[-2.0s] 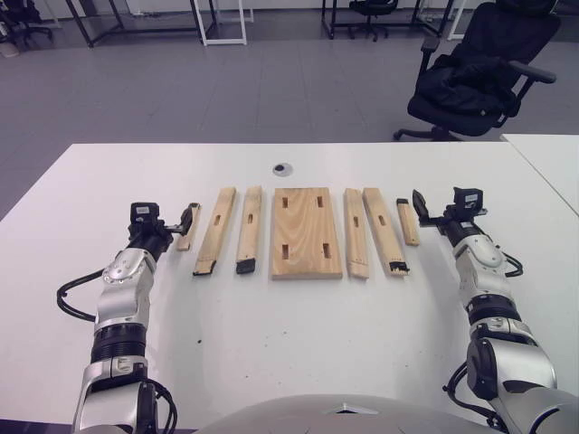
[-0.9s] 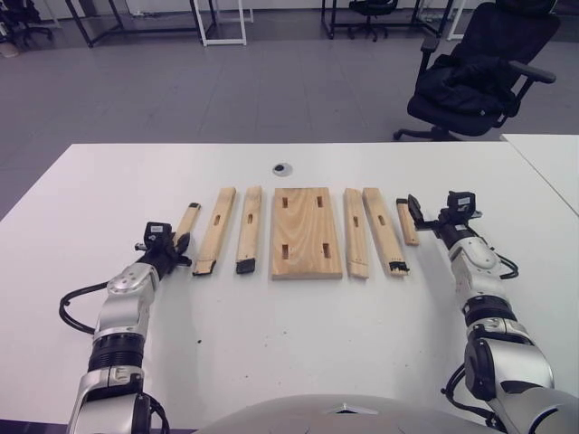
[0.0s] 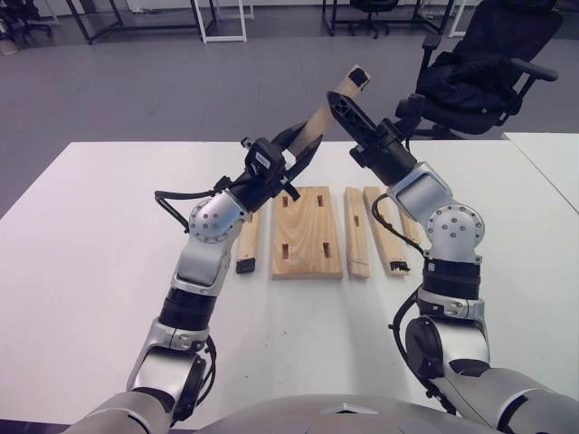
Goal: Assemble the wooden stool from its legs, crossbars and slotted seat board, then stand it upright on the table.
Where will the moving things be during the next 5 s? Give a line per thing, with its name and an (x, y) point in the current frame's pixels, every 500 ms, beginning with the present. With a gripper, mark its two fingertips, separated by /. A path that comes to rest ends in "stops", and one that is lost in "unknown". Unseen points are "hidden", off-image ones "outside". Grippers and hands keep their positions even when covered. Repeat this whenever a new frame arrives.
short wooden crossbar with black tip: (329, 110) (334, 132) (355, 166) (375, 200) (373, 203) (371, 206) (370, 204) (369, 203) (367, 203) (373, 193) (345, 155)
plain slotted wooden leg: (356, 232) (356, 232) (356, 232) (356, 232) (361, 234) (365, 236) (364, 234) (364, 232) (362, 232) (365, 221) (328, 172)
left gripper: (307, 122)/(322, 136) (313, 139)/(327, 153) (280, 151)/(300, 163) (246, 164)/(272, 174) (248, 165)/(274, 176) (251, 166)/(276, 177) (255, 165)/(280, 177) (259, 164)/(284, 177) (262, 166)/(288, 180) (259, 165)/(285, 177) (260, 141)/(274, 144)
right gripper: (327, 92)/(340, 98) (331, 105)/(340, 108) (354, 144)/(364, 147) (376, 184)/(387, 186) (370, 188)/(382, 189) (363, 194)/(378, 194) (357, 210)/(380, 205) (351, 226)/(383, 215) (347, 239)/(384, 227) (354, 232)/(383, 223) (331, 194)/(353, 181)

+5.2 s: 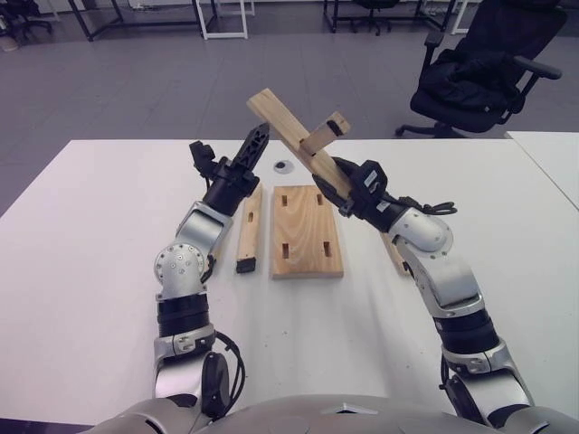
short wooden crossbar with black tip: (324, 135) (311, 167) (298, 176) (269, 190) (272, 206) (296, 209) (303, 213) stops
plain slotted wooden leg: (301, 145) (289, 174) (275, 188) (239, 206) (235, 217) (252, 208) (260, 203) stops
left gripper: (262, 126)/(268, 124) (269, 137)/(274, 134) (253, 157)/(259, 154) (215, 179)/(221, 175) (214, 190)/(223, 186) (239, 180)/(252, 176) (250, 176)/(265, 173) (234, 147)/(269, 151) (214, 170)/(262, 177) (211, 222)/(259, 224) (217, 243)/(264, 243)
right gripper: (313, 175)/(333, 157) (305, 199)/(322, 178) (311, 207)/(334, 180) (327, 213)/(358, 176) (337, 229)/(366, 196) (329, 246)/(353, 211) (336, 247)/(359, 214) (337, 245)/(361, 212) (342, 243)/(366, 212) stops

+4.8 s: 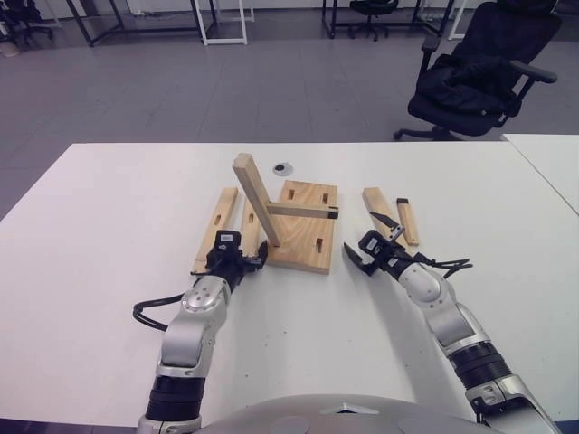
short wooden crossbar with black tip: (303, 210) (306, 210) (306, 210) (306, 210) (306, 210) (306, 210) (306, 210) (306, 210) (309, 209) (327, 207) (336, 203)
plain slotted wooden leg: (259, 200) (261, 201) (261, 201) (261, 201) (261, 201) (261, 201) (261, 201) (261, 201) (264, 201) (284, 204) (295, 206)
slotted wooden leg with black tape: (250, 230) (246, 229) (248, 226) (235, 187) (259, 85) (294, 43) (314, 56) (349, 125) (387, 209) (389, 196) (385, 190)
slotted wooden seat board: (303, 226) (305, 226) (305, 226) (305, 226) (305, 226) (305, 226) (305, 226) (305, 226) (307, 226) (316, 224) (319, 224)
left gripper: (219, 241)/(266, 241) (214, 246)/(261, 248) (224, 239)/(255, 243) (213, 205)/(239, 208) (226, 106)/(259, 120) (252, 64)/(284, 89) (259, 72)/(286, 103) (245, 134)/(272, 161) (230, 217)/(260, 235) (259, 224)/(283, 246) (261, 216)/(285, 239)
right gripper: (344, 242)/(369, 212) (339, 241)/(365, 211) (337, 240)/(363, 210) (361, 215)/(394, 189) (350, 79)/(373, 70) (348, 0)/(363, 0) (366, 0)/(381, 0) (390, 76)/(403, 77) (413, 174)/(425, 177) (404, 156)/(418, 160) (392, 151)/(406, 154)

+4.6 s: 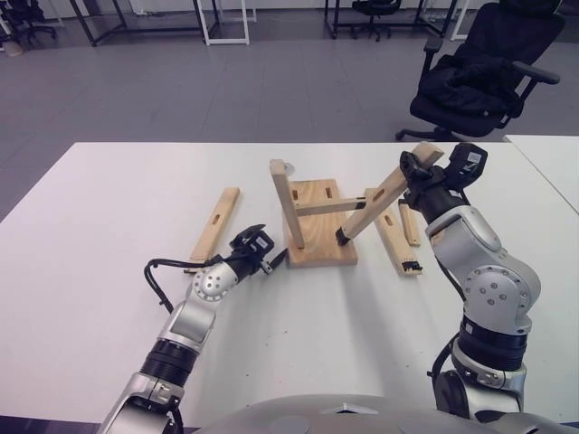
short wooden crossbar with black tip: (330, 206) (337, 203) (343, 201) (341, 206) (340, 211) (330, 216) (323, 219) (324, 218) (325, 213) stops
plain slotted wooden leg: (288, 204) (296, 206) (303, 210) (305, 219) (306, 229) (289, 222) (277, 218) (278, 217) (281, 211) (278, 207) (276, 208)
slotted wooden leg with black tape: (389, 193) (384, 189) (379, 186) (374, 187) (369, 188) (371, 200) (372, 207) (372, 205) (370, 202) stops
slotted wooden seat board: (318, 223) (320, 224) (320, 225) (313, 231) (307, 236) (309, 234) (311, 233) (312, 233) (314, 229) stops
left gripper: (265, 225)/(288, 249) (260, 214)/(284, 237) (252, 206)/(279, 228) (231, 216)/(268, 229) (211, 226)/(257, 230) (235, 226)/(271, 239) (227, 203)/(268, 211) (207, 181)/(258, 181) (217, 160)/(265, 169) (220, 149)/(267, 161) (241, 121)/(283, 133)
right gripper: (403, 152)/(416, 156) (389, 151)/(403, 153) (378, 157)/(392, 156) (375, 192)/(391, 183) (373, 226)/(390, 209) (361, 244)/(379, 225) (369, 219)/(389, 201) (394, 181)/(417, 163) (390, 180)/(417, 157) (381, 173)/(407, 152) (366, 141)/(391, 129)

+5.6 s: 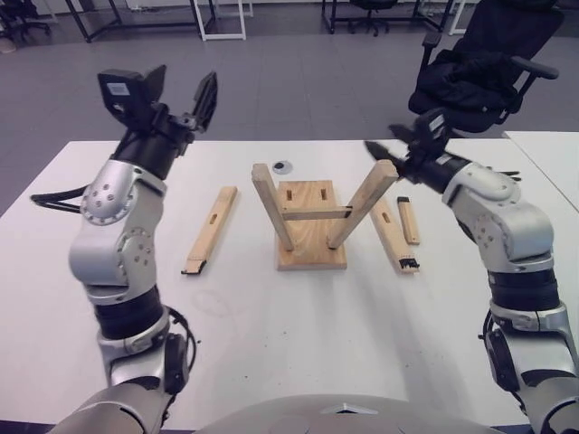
short wooden crossbar with black tip: (317, 213) (267, 246) (261, 222) (264, 185) (286, 175) (305, 166) stops
plain slotted wooden leg: (272, 207) (243, 215) (255, 193) (284, 161) (315, 159) (339, 157) stops
slotted wooden leg with black tape: (363, 204) (295, 278) (265, 250) (236, 199) (253, 179) (271, 164) stops
slotted wooden seat board: (309, 225) (310, 266) (305, 259) (301, 245) (309, 246) (315, 241) stops
short wooden crossbar with black tip: (408, 222) (408, 222) (408, 222) (408, 222) (408, 222) (408, 222) (389, 194) (342, 127) (301, 78) (260, 119) (206, 166)
left gripper: (165, 65)/(214, 72) (191, 236)/(218, 263) (217, 225)/(243, 256) (225, 203)/(250, 232) (260, 235)/(278, 261) (251, 217)/(275, 237) (247, 175)/(273, 188) (266, 94)/(283, 97) (282, 34)/(291, 29) (246, 82)/(254, 77) (192, 140)/(199, 136)
right gripper: (365, 141)/(390, 126) (352, 199)/(367, 176) (366, 232)/(375, 208) (359, 222)/(371, 199) (347, 231)/(357, 211) (372, 222)/(390, 209) (384, 195)/(406, 187) (341, 141)/(362, 125) (304, 103)/(323, 81) (310, 135)/(329, 112) (326, 168)/(348, 145)

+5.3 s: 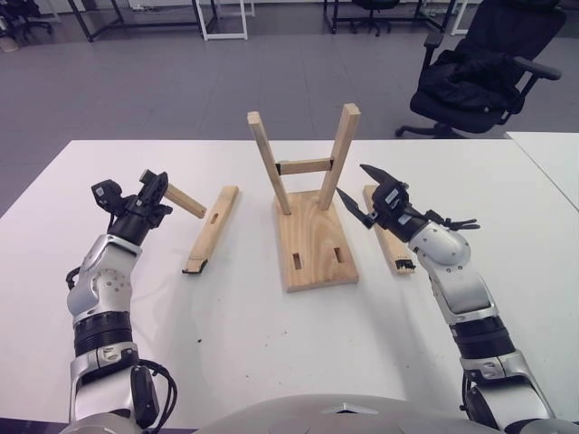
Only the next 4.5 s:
slotted wooden leg with black edge: (212, 230) (208, 230) (203, 230) (202, 230) (201, 228) (201, 226) (206, 211) (229, 147) (269, 138) (286, 152)
short wooden crossbar with black tip: (174, 193) (179, 196) (184, 198) (192, 199) (194, 198) (195, 197) (195, 182) (187, 113) (226, 107) (252, 121)
left gripper: (159, 175)/(166, 172) (166, 177)/(173, 174) (172, 178)/(180, 177) (184, 179)/(193, 179) (185, 195)/(198, 197) (184, 215)/(202, 218) (185, 220)/(208, 227) (198, 170)/(223, 182) (234, 161)/(257, 178) (249, 169)/(270, 188)
right gripper: (337, 187)/(360, 165) (337, 194)/(360, 172) (338, 201)/(360, 179) (335, 204)/(357, 182) (335, 201)/(357, 179) (335, 196)/(358, 175) (331, 177)/(354, 160) (314, 102)/(330, 99) (309, 82)/(322, 85) (315, 98)/(327, 100)

